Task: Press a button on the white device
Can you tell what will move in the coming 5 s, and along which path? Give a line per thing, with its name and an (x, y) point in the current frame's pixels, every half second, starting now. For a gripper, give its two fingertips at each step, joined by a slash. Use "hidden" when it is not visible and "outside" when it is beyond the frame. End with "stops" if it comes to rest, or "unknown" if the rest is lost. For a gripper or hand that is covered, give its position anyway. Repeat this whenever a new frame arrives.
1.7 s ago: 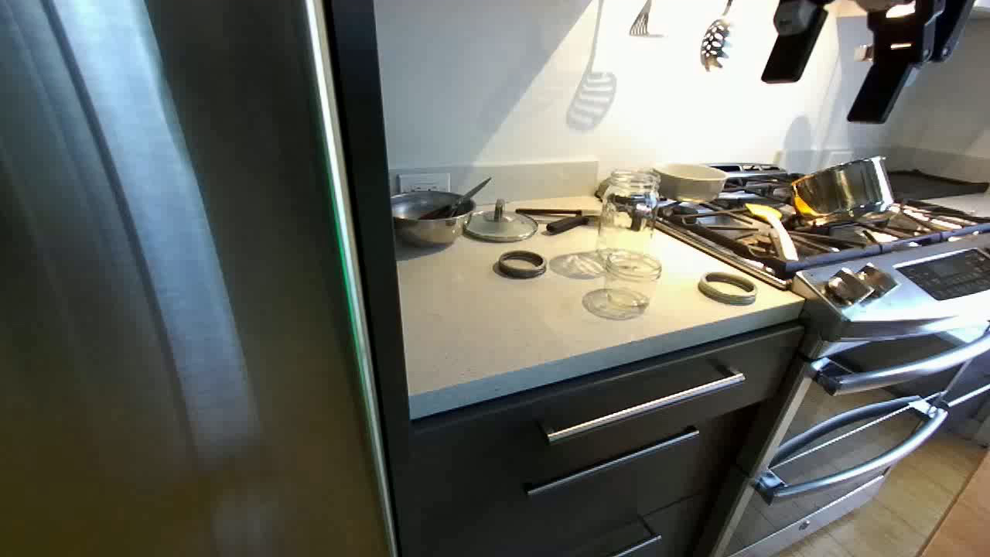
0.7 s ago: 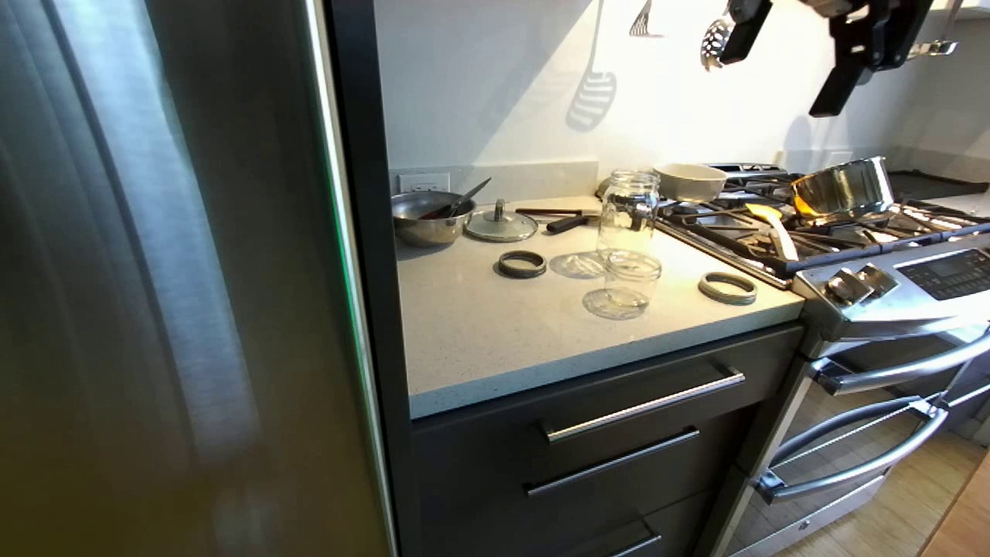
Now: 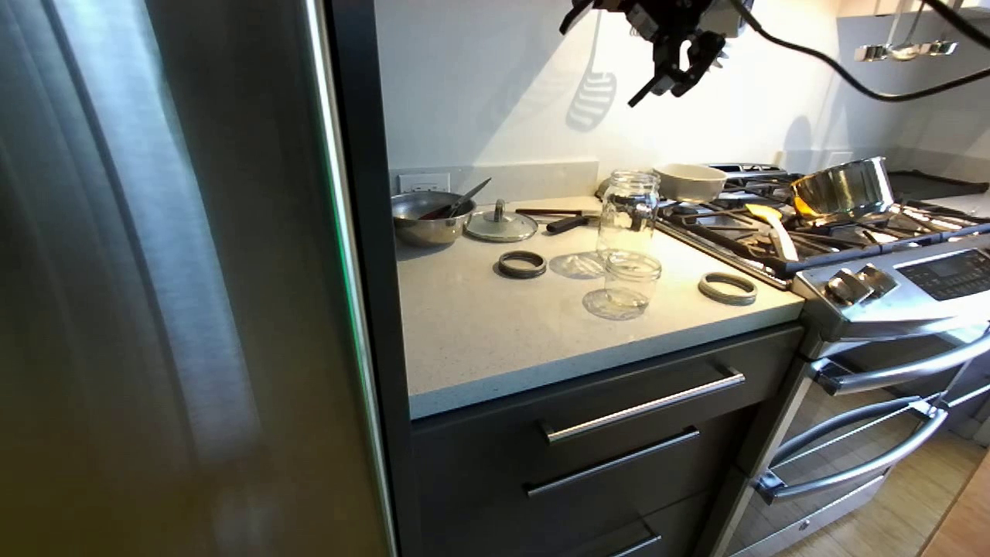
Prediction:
gripper: (632, 102)/(568, 32) (600, 103)/(541, 36) (571, 98)/(525, 32) (524, 122)/(494, 66) (498, 140)/(469, 98) (460, 131)/(445, 111) (434, 130)/(433, 129) (417, 129)/(417, 129) (405, 136)/(405, 135) (398, 143)/(398, 143) (392, 140)/(392, 140)

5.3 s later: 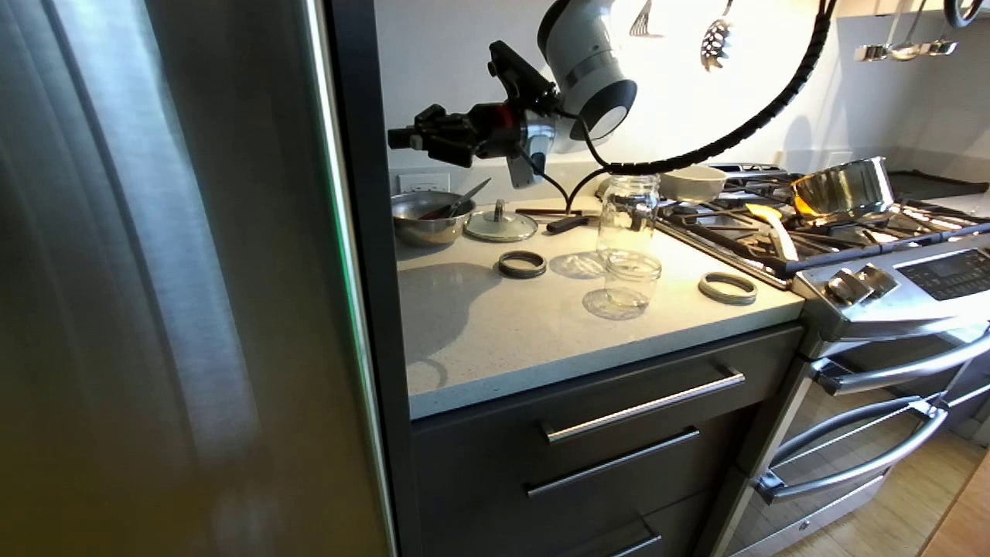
gripper: (389, 142)/(389, 142) (386, 144)/(385, 144) (381, 147)/(381, 146) (379, 148)/(379, 148) (377, 147)/(376, 146) (375, 146)/(375, 145) (374, 146)/(374, 146) (381, 145)/(381, 145) (391, 153)/(385, 137) (406, 165)/(389, 129) (424, 165)/(404, 128)

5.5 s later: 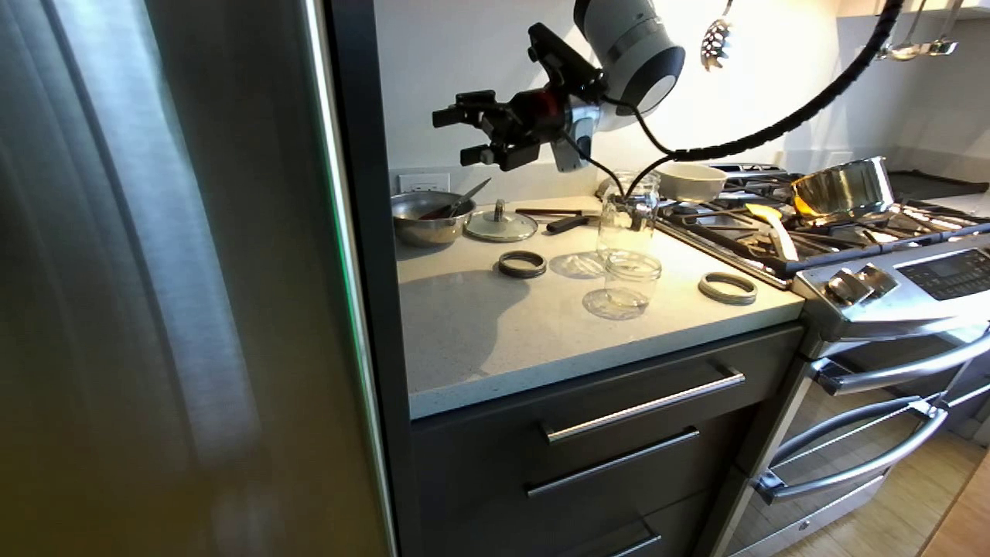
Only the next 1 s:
gripper: (460, 160)/(434, 124) (505, 154)/(470, 116) (543, 148)/(503, 109)

